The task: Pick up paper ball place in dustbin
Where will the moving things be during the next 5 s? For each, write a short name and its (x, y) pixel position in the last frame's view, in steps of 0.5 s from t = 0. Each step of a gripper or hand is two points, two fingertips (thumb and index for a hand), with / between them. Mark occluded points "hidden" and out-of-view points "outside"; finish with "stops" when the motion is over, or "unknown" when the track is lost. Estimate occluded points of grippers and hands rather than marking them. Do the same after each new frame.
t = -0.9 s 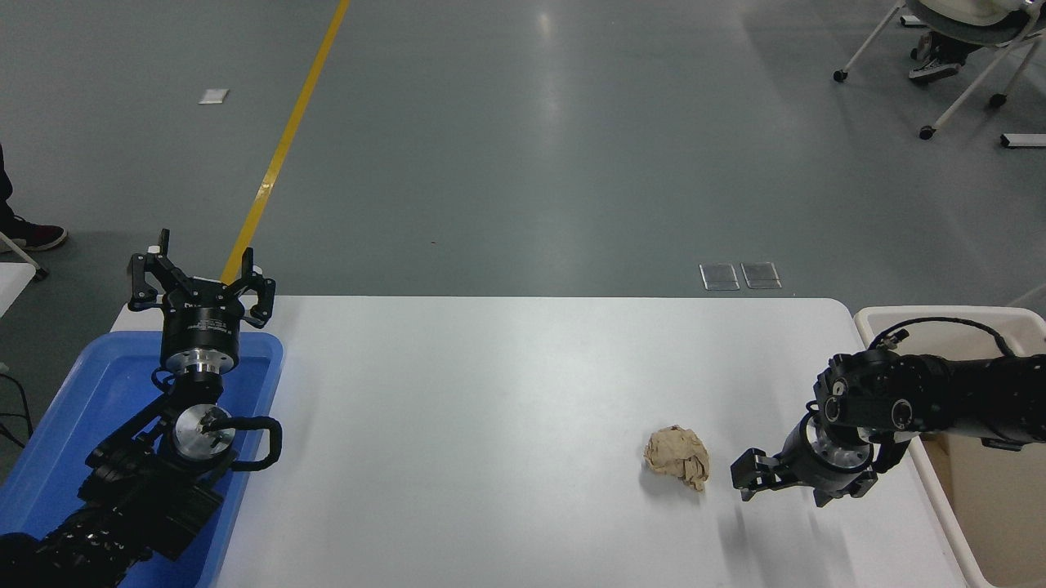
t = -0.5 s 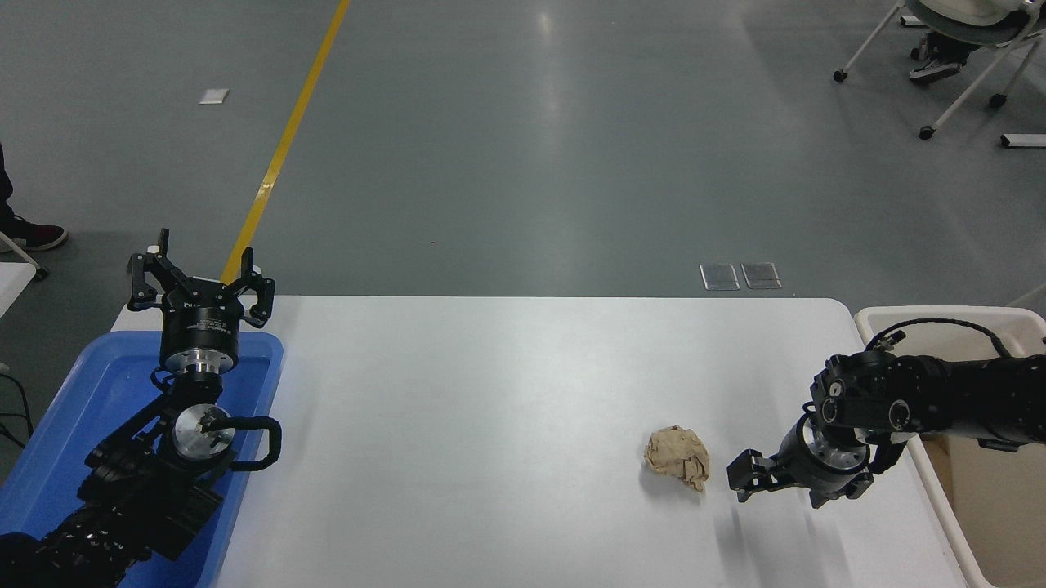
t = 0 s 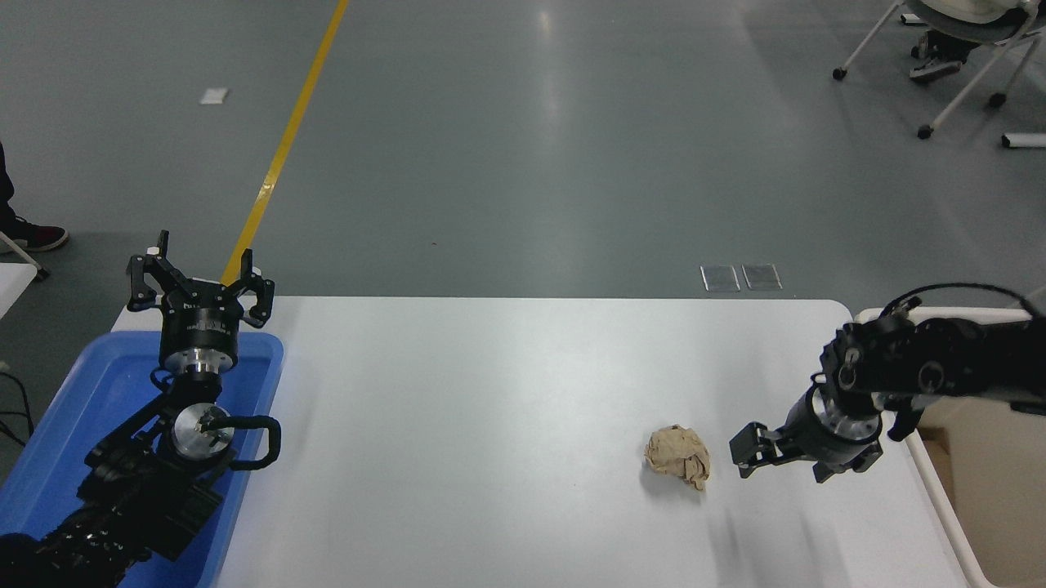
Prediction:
crumpled brown paper ball: (677, 457) (677, 457) (677, 457) (677, 457) (677, 457) (677, 457) (677, 457) (682, 455) (740, 419) (799, 350) (898, 312)
robot's right gripper: (747, 471)/(816, 477) (778, 352)/(862, 352) (750, 307)/(841, 302) (682, 329)/(765, 320) (638, 392)/(707, 382) (640, 432)/(703, 423) (645, 445)/(706, 435) (680, 444)/(680, 444) (726, 406)/(726, 406) (805, 322)/(805, 322) (854, 281)/(854, 281)

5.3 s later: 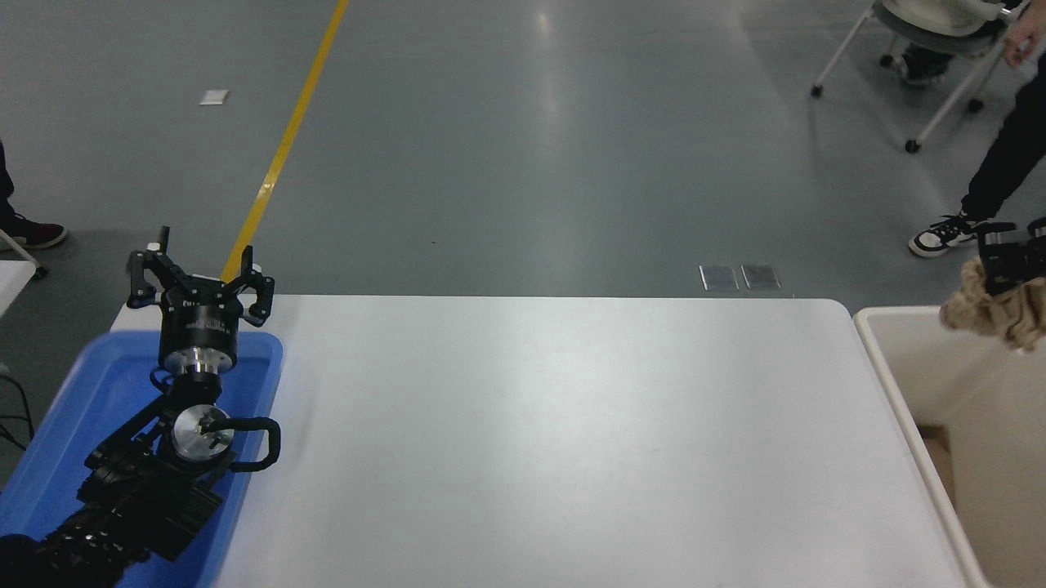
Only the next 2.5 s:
crumpled brown paper ball: (997, 305) hidden (1018, 475) (999, 477) hidden hidden
human hand: (1004, 52)/(1012, 67) (1006, 51)/(1014, 65) (1022, 56)/(1029, 71) (1035, 60)/(1042, 74) (1024, 58)/(1032, 72) (987, 56)/(994, 72)
robot's right gripper: (991, 279)/(991, 279) outside outside (1002, 448)/outside (971, 414)/(1036, 464) (987, 336)/outside

